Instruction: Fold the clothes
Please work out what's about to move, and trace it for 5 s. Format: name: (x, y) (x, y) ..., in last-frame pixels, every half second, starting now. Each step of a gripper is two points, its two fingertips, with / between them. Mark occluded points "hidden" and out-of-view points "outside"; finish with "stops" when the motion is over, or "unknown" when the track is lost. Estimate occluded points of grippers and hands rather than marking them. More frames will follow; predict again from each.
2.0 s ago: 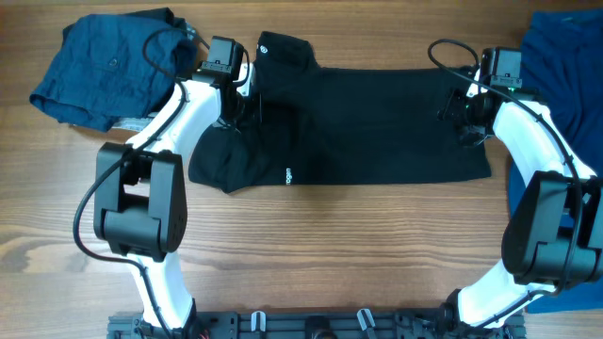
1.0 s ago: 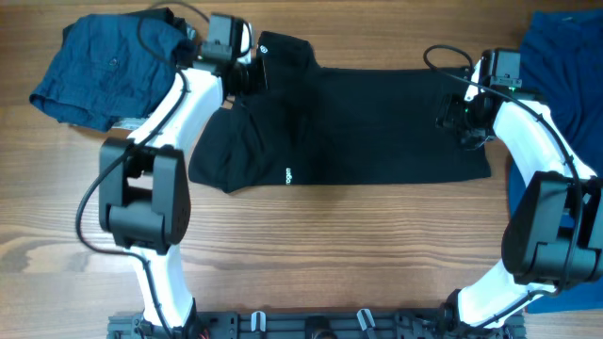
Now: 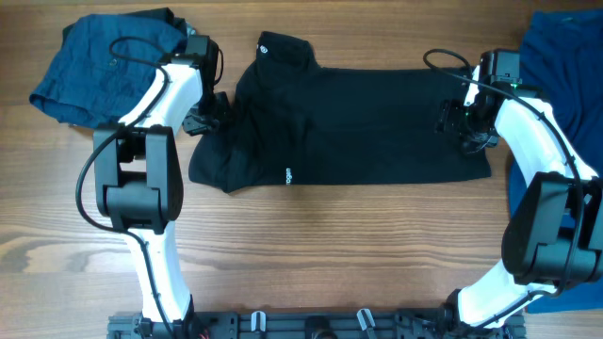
robot's left gripper: (213, 131)/(213, 131) (194, 149)/(194, 149) (218, 125)/(218, 125) (234, 133)/(234, 133) (238, 130)/(238, 130) (233, 108)/(233, 108) (233, 110)/(233, 110) (228, 111)/(228, 111) (228, 113)/(228, 113) (231, 119)/(231, 119) (213, 136)/(213, 136)

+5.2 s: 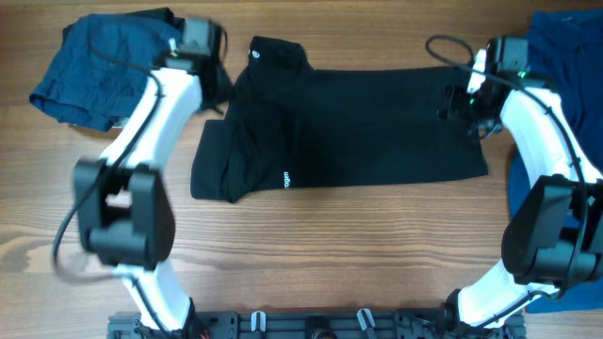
robot's left gripper: (205, 98)/(218, 92) (227, 32)/(245, 25) (233, 39)/(250, 34) (233, 40)/(251, 35) (236, 47)/(252, 43) (258, 56)/(273, 55) (249, 56)/(265, 56) (248, 51)/(265, 52) (248, 52)/(266, 54) (255, 55)/(255, 55) (249, 36)/(249, 36)
robot's right gripper: (440, 109)/(474, 115) (473, 27)/(511, 33) (465, 51)/(498, 53) (446, 65)/(477, 67) (449, 72)/(463, 73) (448, 73)/(463, 74) (448, 73)/(464, 74) (447, 73)/(464, 74) (447, 73)/(464, 74) (454, 73)/(454, 73) (453, 71)/(454, 71)

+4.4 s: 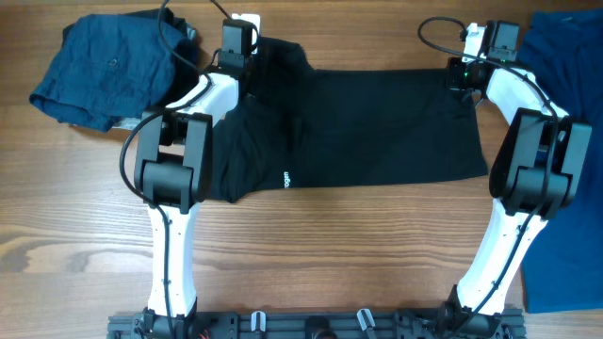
black shirt: (335, 127) (336, 129) (336, 134) (335, 145) (332, 150) (330, 154) stops
robot's left gripper: (256, 54)/(256, 54) (250, 36)/(250, 36) (241, 52)/(241, 52) (235, 99)/(235, 99) (232, 132)/(232, 132) (227, 159)/(228, 159) (224, 166)/(224, 166) (215, 175)/(225, 173) (218, 132)/(225, 130) (262, 109)/(263, 109) (267, 115)/(269, 115)
robot's right gripper: (454, 73)/(455, 73) (453, 71)/(454, 71) (460, 71)/(461, 71) (454, 108)/(455, 108) (458, 135)/(459, 135) (464, 144)/(465, 144) (462, 150)/(463, 151) (460, 151)/(469, 152) (460, 114)/(476, 117) (412, 132)/(412, 132) (408, 130)/(408, 130)

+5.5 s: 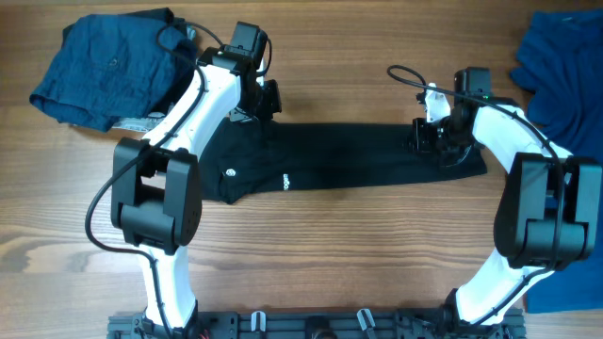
robot's right gripper: (406, 145)/(406, 145) (412, 177)/(412, 177) (393, 144)/(401, 141) (386, 142)/(392, 135) (383, 154)/(392, 142) (382, 156)/(387, 149) (388, 158)/(391, 155) (386, 147)/(389, 144) (387, 142)/(388, 142) (395, 157)/(395, 157) (399, 178)/(400, 178)

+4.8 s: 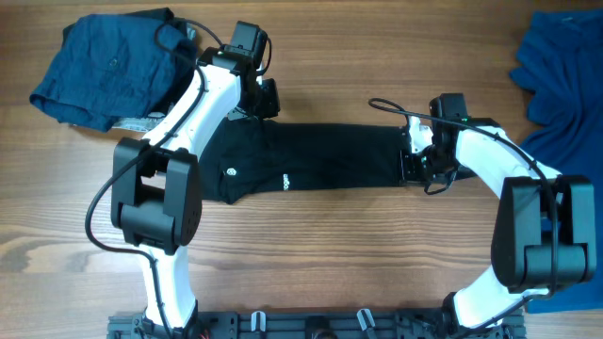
robot's left gripper: (258, 115)/(272, 112) (258, 114)/(273, 111) (256, 114)/(272, 111) (256, 114)/(272, 111) (256, 113)/(272, 110) (255, 113)/(271, 110) (255, 110)/(271, 107) (255, 110)/(271, 107) (276, 104)/(280, 103) (294, 126)/(295, 126) (295, 135)/(296, 135)
robot's right gripper: (398, 181)/(398, 181) (410, 143)/(410, 143) (444, 146)/(445, 146) (444, 139)/(445, 139) (443, 146)/(443, 146) (468, 166)/(468, 166) (474, 151)/(474, 151) (455, 159)/(455, 159) (455, 161)/(455, 161) (446, 160)/(447, 161) (445, 160)/(447, 161)

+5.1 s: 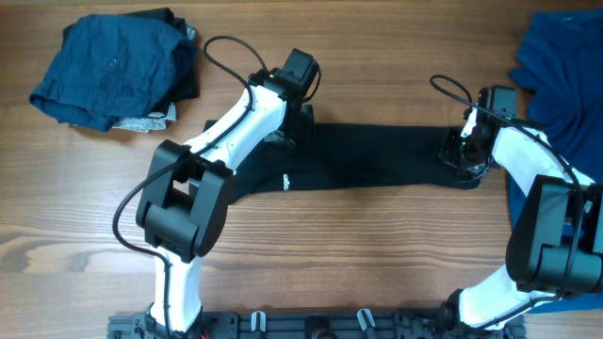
robot's left gripper: (295, 138)/(296, 138) (288, 154)/(288, 154) (282, 149)/(300, 147) (271, 145)/(294, 143) (267, 156)/(287, 154) (269, 162)/(269, 162) (267, 174)/(267, 174) (270, 160)/(271, 160) (234, 110)/(238, 109) (227, 107)/(229, 107) (227, 108)/(229, 107)
robot's right gripper: (445, 159)/(447, 160) (445, 159)/(447, 159) (445, 158)/(447, 159) (445, 157)/(448, 158) (445, 157)/(448, 158) (445, 157)/(448, 159) (447, 162)/(448, 163) (419, 135)/(419, 135) (326, 131)/(326, 131) (299, 154)/(299, 154) (298, 177)/(299, 178)

